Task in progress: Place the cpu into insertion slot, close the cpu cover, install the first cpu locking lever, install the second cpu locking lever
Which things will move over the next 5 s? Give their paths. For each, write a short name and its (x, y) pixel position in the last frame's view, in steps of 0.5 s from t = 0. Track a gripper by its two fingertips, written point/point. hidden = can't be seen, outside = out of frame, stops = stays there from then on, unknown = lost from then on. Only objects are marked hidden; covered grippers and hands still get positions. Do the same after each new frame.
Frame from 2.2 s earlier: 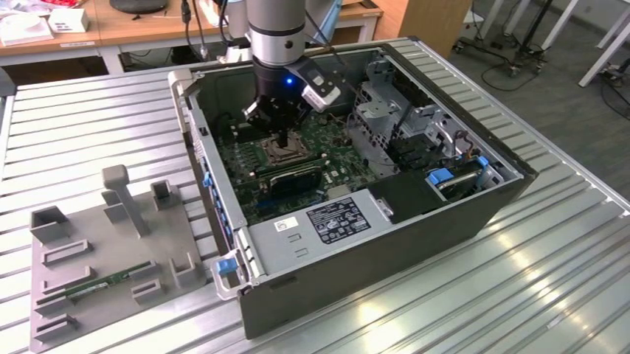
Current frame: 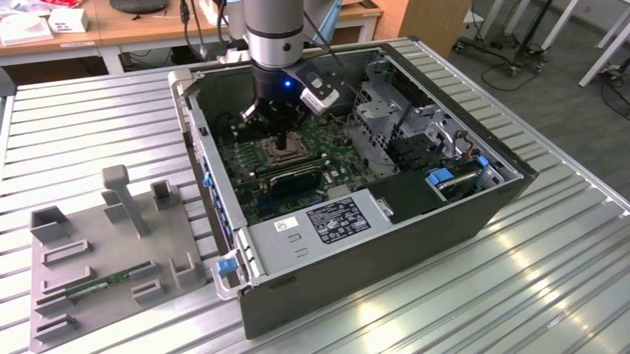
gripper: (282, 150)/(282, 150) (281, 152)/(280, 152) (279, 154)/(279, 154) (278, 157)/(277, 157) (276, 160)/(276, 161) (275, 163)/(275, 163) stops

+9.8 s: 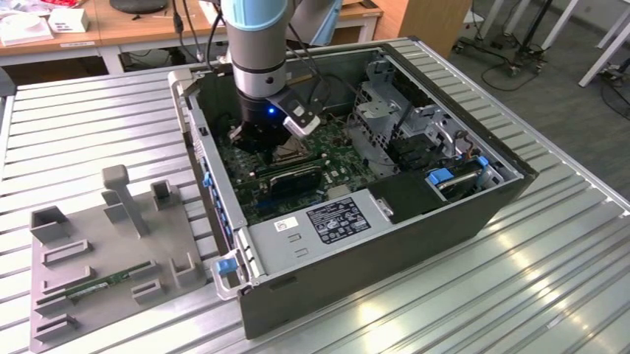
gripper: (269, 163)/(269, 163) (269, 163)/(269, 163) (269, 161)/(269, 161) (269, 155)/(269, 155) (269, 149)/(269, 150) (269, 145)/(269, 145) (269, 143)/(269, 143) (269, 143)/(269, 143) (269, 139)/(269, 140) (271, 139)/(271, 139) (276, 137)/(276, 137)

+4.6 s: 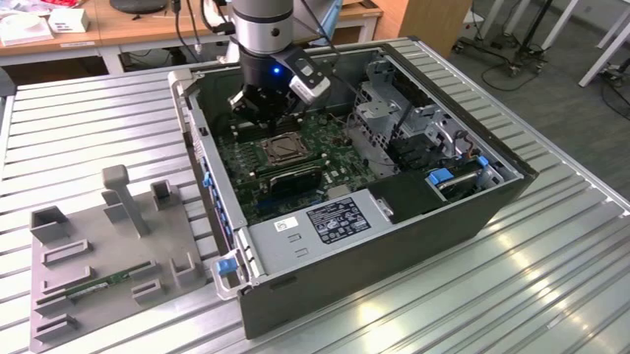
gripper: (272, 138)/(272, 139) (278, 137)/(277, 137) (284, 135)/(283, 135) (286, 136)/(285, 136) (287, 138)/(287, 138) (288, 140)/(287, 140) (288, 142)/(287, 142) (288, 143)/(287, 143) (287, 146)/(287, 146) (286, 149)/(286, 149) (286, 151)/(286, 151)

